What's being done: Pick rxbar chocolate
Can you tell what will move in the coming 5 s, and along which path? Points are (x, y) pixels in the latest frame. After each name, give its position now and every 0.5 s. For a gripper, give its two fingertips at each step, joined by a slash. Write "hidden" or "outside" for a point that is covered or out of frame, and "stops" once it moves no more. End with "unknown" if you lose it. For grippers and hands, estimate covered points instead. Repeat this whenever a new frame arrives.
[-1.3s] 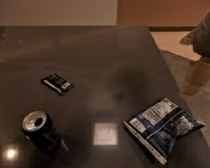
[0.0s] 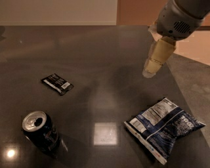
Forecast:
robot gripper: (148, 75)/(150, 30) (132, 68)/(136, 27) (117, 62)/(125, 24) (105, 59)/(117, 25) (90, 62)/(107, 29) (74, 68)/(95, 37) (58, 77)/(83, 48) (49, 87)/(75, 55) (45, 93)/(73, 61) (45, 96)/(73, 67) (47, 97)/(72, 73)

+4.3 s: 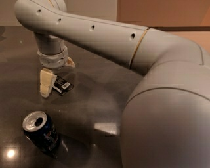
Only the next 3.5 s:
black rxbar chocolate bar: (57, 84) (57, 84) (57, 84) (57, 85) (57, 85) (63, 78) (65, 70) (62, 60)
robot gripper: (45, 96)/(73, 66) (46, 97)/(72, 71) (49, 95)/(69, 75) (53, 92)/(66, 78) (54, 90)/(64, 79) (62, 83)/(71, 73) (65, 74)/(73, 65) (63, 66)/(71, 56)

